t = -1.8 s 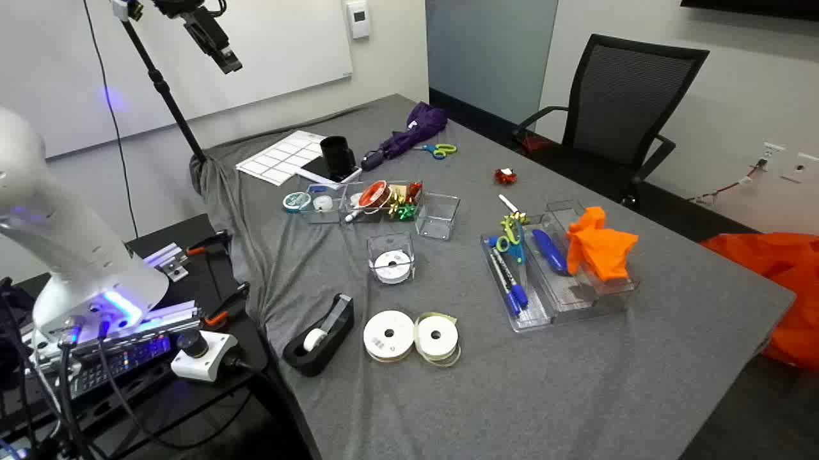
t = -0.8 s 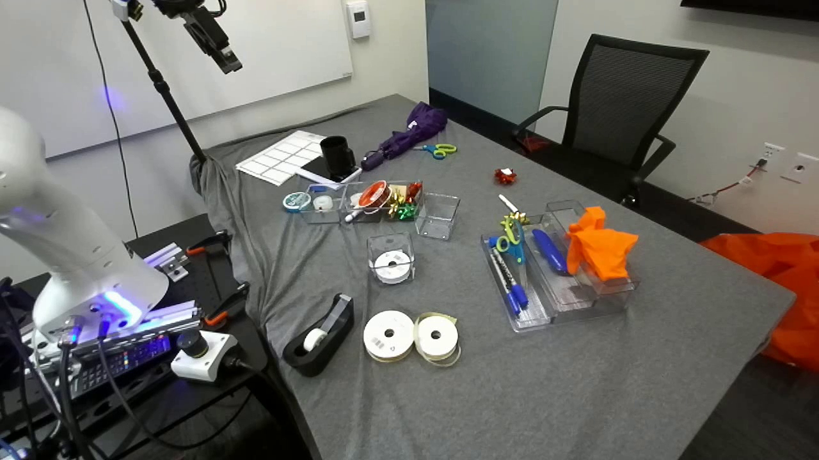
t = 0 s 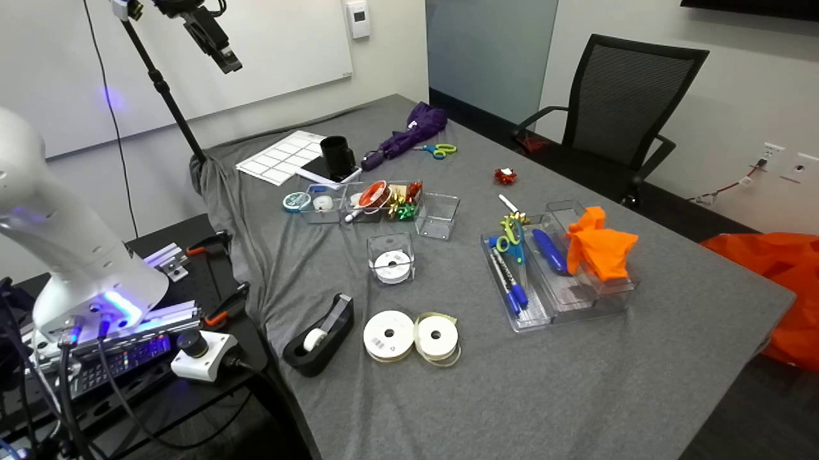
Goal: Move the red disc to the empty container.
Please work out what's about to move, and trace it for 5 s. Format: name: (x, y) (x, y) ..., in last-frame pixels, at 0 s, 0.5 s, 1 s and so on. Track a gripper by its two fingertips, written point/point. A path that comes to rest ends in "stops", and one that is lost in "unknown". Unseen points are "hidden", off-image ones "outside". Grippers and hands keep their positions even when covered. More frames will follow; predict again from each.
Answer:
gripper: (239, 65)/(229, 69) (250, 60)/(236, 61) (281, 64)/(261, 60) (317, 66)/(292, 61) (336, 68)/(310, 63) (337, 71)/(311, 66) (359, 110)/(329, 98) (378, 147)/(346, 131) (400, 164)/(367, 149) (405, 167)/(373, 152) (408, 188)/(377, 173)

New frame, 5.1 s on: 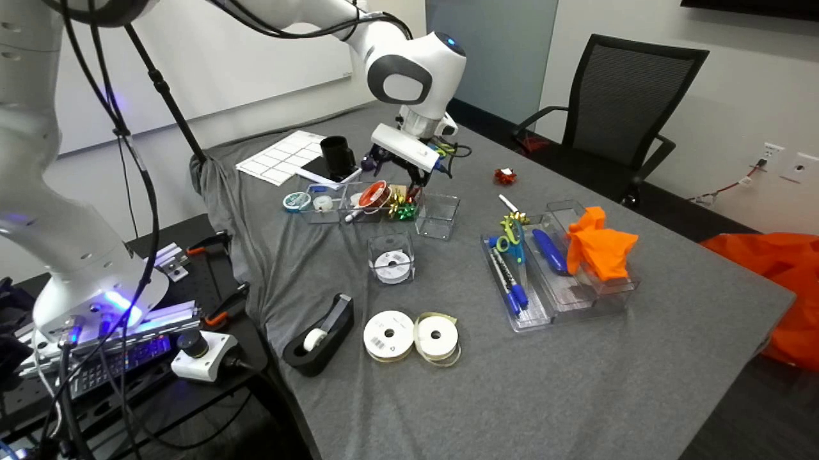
gripper: (409, 193)/(378, 177) (409, 197)/(380, 180) (404, 198)/(377, 179) (402, 206)/(376, 186) (402, 206)/(377, 187) (403, 206)/(376, 189) (397, 204)/(369, 186) (393, 201)/(365, 184) (386, 195)/(368, 183) (379, 190)/(375, 188) (378, 190)/(377, 190)

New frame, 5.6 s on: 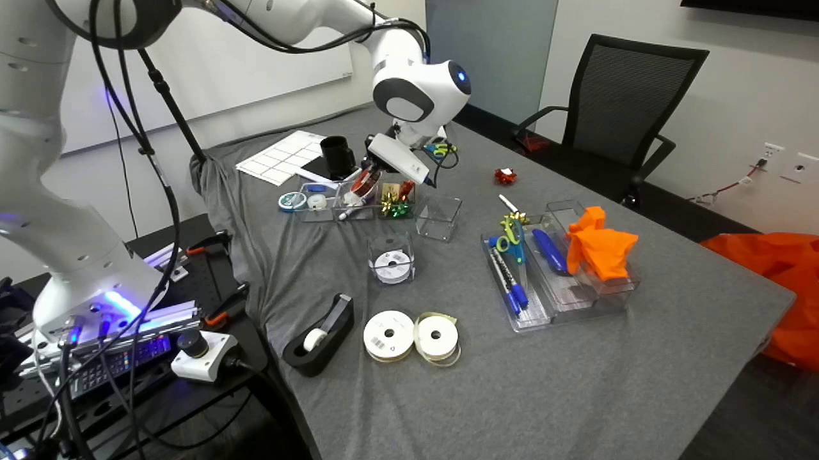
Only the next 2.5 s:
red ribbon spool disc: (365, 183) (374, 163) (395, 163) (421, 175) (435, 189) (437, 207)
gripper: (373, 174)/(373, 174) (377, 148)/(376, 148) (407, 140)/(406, 139) (441, 152)/(440, 152) (435, 175)/(435, 174) (443, 182)/(442, 181)

